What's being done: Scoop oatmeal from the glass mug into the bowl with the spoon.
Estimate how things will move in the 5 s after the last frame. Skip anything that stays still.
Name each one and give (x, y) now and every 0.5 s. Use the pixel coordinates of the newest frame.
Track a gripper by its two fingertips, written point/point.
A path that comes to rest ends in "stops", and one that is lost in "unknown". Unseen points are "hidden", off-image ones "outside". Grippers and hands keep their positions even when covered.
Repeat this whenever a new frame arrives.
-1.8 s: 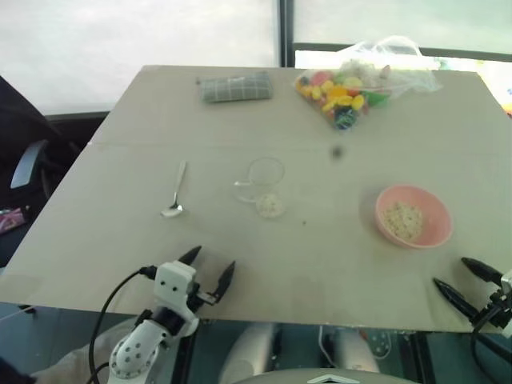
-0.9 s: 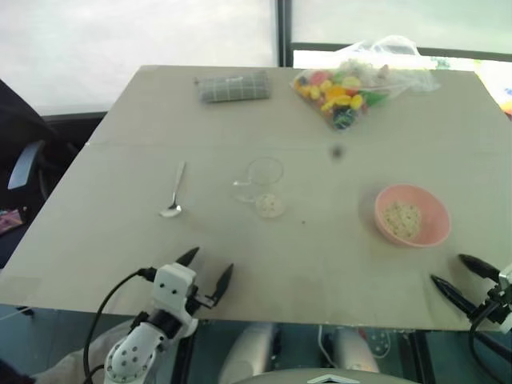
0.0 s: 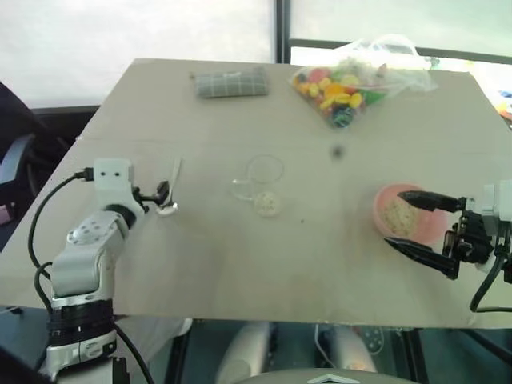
metal spoon: (172, 192) (168, 192) (162, 169) (170, 104) (220, 44) (267, 34) (276, 44) (275, 45) (275, 44) (276, 46) (278, 53)
clear glass mug: (262, 186) (259, 185) (259, 185) (258, 184) (254, 183) (248, 182) (244, 182) stops
left gripper: (128, 182)/(167, 182) (145, 197)/(180, 199) (150, 183)/(168, 183) (158, 120)/(164, 120) (202, 51)/(208, 54) (252, 32)/(257, 36) (260, 39)/(265, 43) (257, 40)/(262, 43) (256, 39)/(261, 42) (256, 42)/(262, 45) (258, 51)/(263, 54)
right gripper: (384, 238)/(398, 194) (383, 238)/(400, 199) (383, 224)/(402, 187) (376, 169)/(399, 145) (344, 69)/(360, 69) (316, 9)/(320, 24) (316, 9)/(320, 25) (321, 5)/(325, 21) (308, 11)/(312, 27) (301, 31)/(304, 41) (306, 41)/(307, 48)

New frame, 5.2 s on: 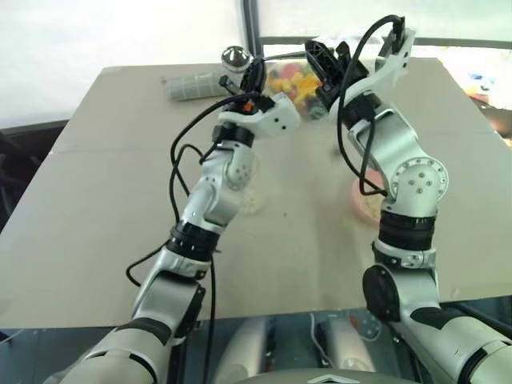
metal spoon: (278, 57) (294, 53) (311, 44) (354, 44) (356, 61) (362, 96) (364, 109) (366, 123) (358, 98) (334, 119) (309, 155)
clear glass mug: (243, 182) (243, 182) (243, 182) (243, 182) (244, 182) (248, 182) (249, 184) (250, 186) (257, 170) (276, 160) (297, 154)
left gripper: (258, 56)/(264, 59) (263, 53)/(278, 66) (258, 49)/(279, 66) (174, 84)/(204, 95) (163, 176)/(187, 178) (198, 186)/(215, 189) (210, 177)/(221, 180) (222, 168)/(227, 171) (227, 155)/(233, 158) (250, 141)/(256, 144) (274, 130)/(280, 134)
right gripper: (307, 42)/(309, 50) (326, 30)/(327, 38) (346, 21)/(347, 30) (391, 21)/(390, 32) (390, 38)/(388, 48) (395, 73)/(394, 81) (396, 88)/(395, 95) (397, 102)/(396, 110) (390, 73)/(391, 80) (353, 92)/(353, 98) (312, 131)/(311, 136)

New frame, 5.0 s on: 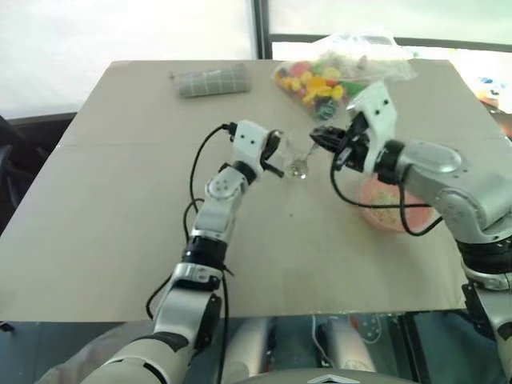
metal spoon: (309, 155) (306, 162) (319, 146) (310, 162) (324, 159) (358, 130) (368, 133) (380, 134) (387, 134) (421, 150) (442, 171)
clear glass mug: (297, 154) (300, 159) (304, 158) (303, 160) (310, 166) (315, 159) (318, 155) (319, 152) (317, 151) (314, 149) (311, 146)
left gripper: (274, 130)/(280, 134) (276, 138)/(282, 142) (280, 139)/(286, 142) (280, 139)/(286, 142) (288, 140)/(294, 143) (292, 131)/(298, 134) (297, 127)/(302, 131) (300, 124)/(304, 128) (298, 124)/(303, 128) (292, 125)/(297, 129) (286, 125)/(291, 128)
right gripper: (312, 131)/(311, 136) (308, 142)/(307, 146) (320, 126)/(320, 131) (315, 138)/(316, 143) (340, 134)/(342, 139) (384, 106)/(386, 113) (401, 111)/(402, 119) (417, 115)/(419, 123) (427, 118)/(428, 126) (462, 138)/(462, 146) (480, 153)/(482, 161)

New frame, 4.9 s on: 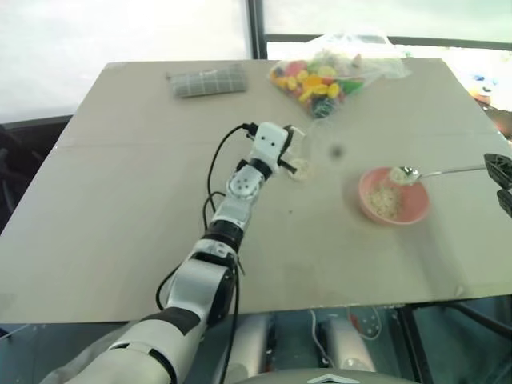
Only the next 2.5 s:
metal spoon: (443, 172) (436, 169) (422, 162) (382, 158) (342, 155) (310, 152)
clear glass mug: (312, 147) (306, 143) (306, 142) (304, 147) (302, 152) (301, 156)
left gripper: (288, 126)/(293, 129) (279, 122)/(284, 126) (278, 122)/(283, 126) (274, 128)/(283, 133) (269, 133)/(283, 141) (266, 140)/(284, 147)
right gripper: (485, 155)/(486, 164) (462, 142)/(464, 150) (431, 135)/(434, 142) (398, 118)/(402, 121) (364, 101)/(370, 101) (338, 88)/(345, 85)

